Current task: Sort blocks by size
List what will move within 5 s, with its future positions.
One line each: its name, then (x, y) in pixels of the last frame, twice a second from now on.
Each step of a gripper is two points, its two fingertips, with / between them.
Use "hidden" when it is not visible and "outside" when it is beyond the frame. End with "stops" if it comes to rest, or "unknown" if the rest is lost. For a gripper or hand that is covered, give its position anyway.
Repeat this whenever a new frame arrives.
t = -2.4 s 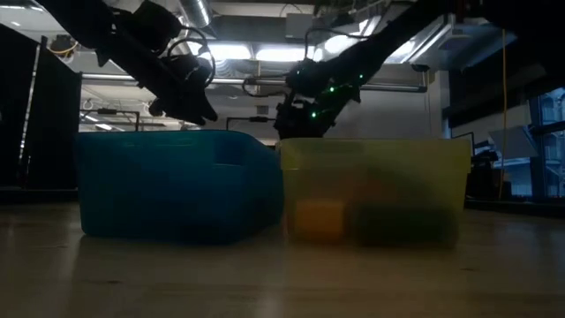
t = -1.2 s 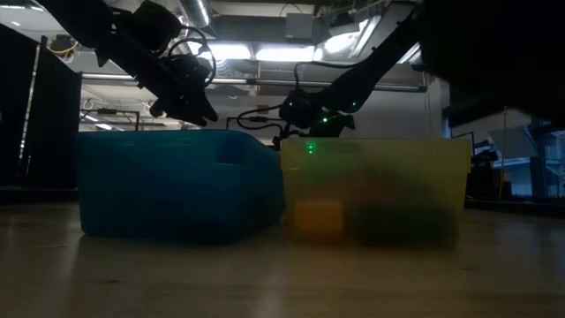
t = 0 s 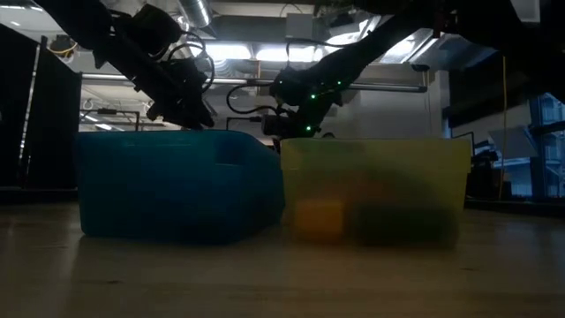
robot's left gripper: (202, 129)/(212, 125) (200, 132)/(210, 129) (201, 132)/(211, 128) (210, 123)/(220, 117) (243, 129)/(251, 120) (271, 159)/(280, 154) (263, 184)/(272, 182) (260, 197)/(269, 195) (262, 196)/(266, 196) (292, 166)/(296, 163) (314, 147)/(316, 141)
robot's right gripper: (275, 176)/(271, 168) (274, 176)/(268, 167) (274, 181)/(268, 172) (274, 174)/(268, 165) (287, 137)/(286, 128) (321, 99)/(321, 94) (322, 72)/(321, 68) (321, 67)/(319, 64) (327, 70)/(324, 66) (376, 85)/(372, 78) (404, 98)/(403, 88)

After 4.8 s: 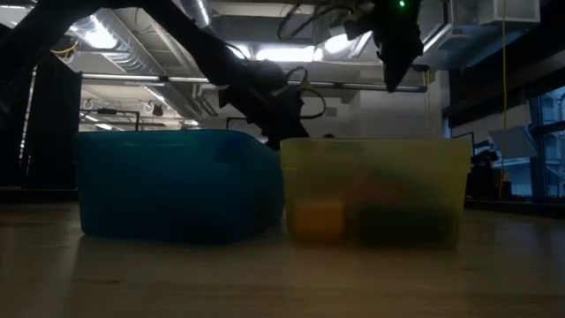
orange block: hidden hidden (330, 101) (338, 93) (352, 79) (341, 128) (330, 177) (328, 187) stops
robot's left gripper: (309, 153)/(311, 148) (319, 119)/(320, 113) (326, 106)/(326, 99) (335, 95)/(334, 87) (352, 84)/(349, 74) (354, 90)/(346, 75) (304, 105)/(306, 100) (255, 154)/(253, 154) (258, 185)/(252, 186) (265, 191)/(258, 193) (265, 186)/(261, 186)
robot's right gripper: (389, 87)/(388, 78) (415, 122)/(414, 110) (444, 156)/(440, 143) (428, 155)/(434, 149) (386, 157)/(394, 159) (381, 154)/(391, 157) stops

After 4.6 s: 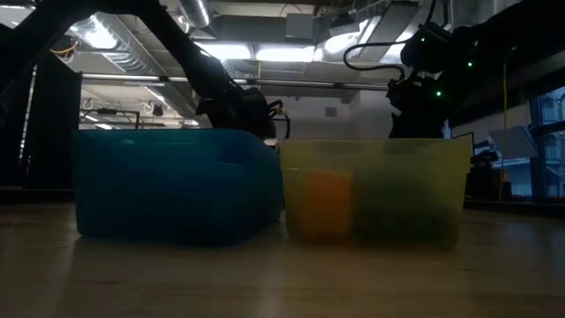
robot's left gripper: (264, 192)/(258, 193) (266, 185)/(262, 185) (266, 184)/(263, 185) (262, 187)/(266, 185) (262, 190)/(268, 189) (259, 199)/(266, 198) (260, 198)/(263, 198) (274, 181)/(275, 180) (320, 141)/(320, 140) (339, 137)/(340, 136) (329, 131)/(334, 125)
robot's right gripper: (380, 153)/(389, 156) (379, 152)/(388, 156) (379, 151)/(388, 156) (372, 145)/(381, 150) (372, 145)/(381, 150) (372, 145)/(381, 150) (373, 146)/(381, 150) (373, 146)/(381, 150) (373, 132)/(379, 135) (386, 87)/(384, 93) (383, 77)/(381, 85)

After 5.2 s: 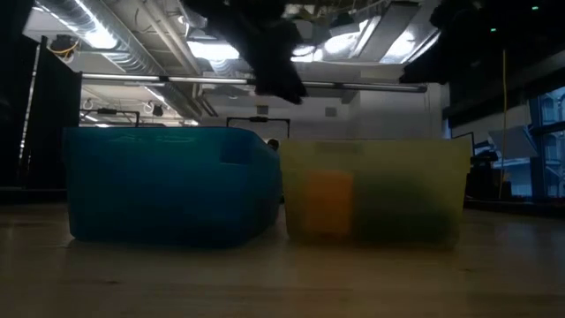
robot's left gripper: (302, 103)/(306, 96) (226, 74)/(228, 67) (170, 68)/(168, 59) (152, 82)/(149, 73) (158, 96)/(157, 89) (158, 107)/(159, 101) (158, 112)/(159, 110) stops
robot's right gripper: (400, 68)/(397, 77) (416, 90)/(413, 100) (424, 79)/(423, 90) (428, 81)/(428, 91) (429, 98)/(431, 107) (436, 131)/(441, 140) (425, 121)/(428, 132) (425, 122)/(428, 135) (425, 121)/(428, 134) (429, 94)/(431, 110) (429, 97)/(430, 113)

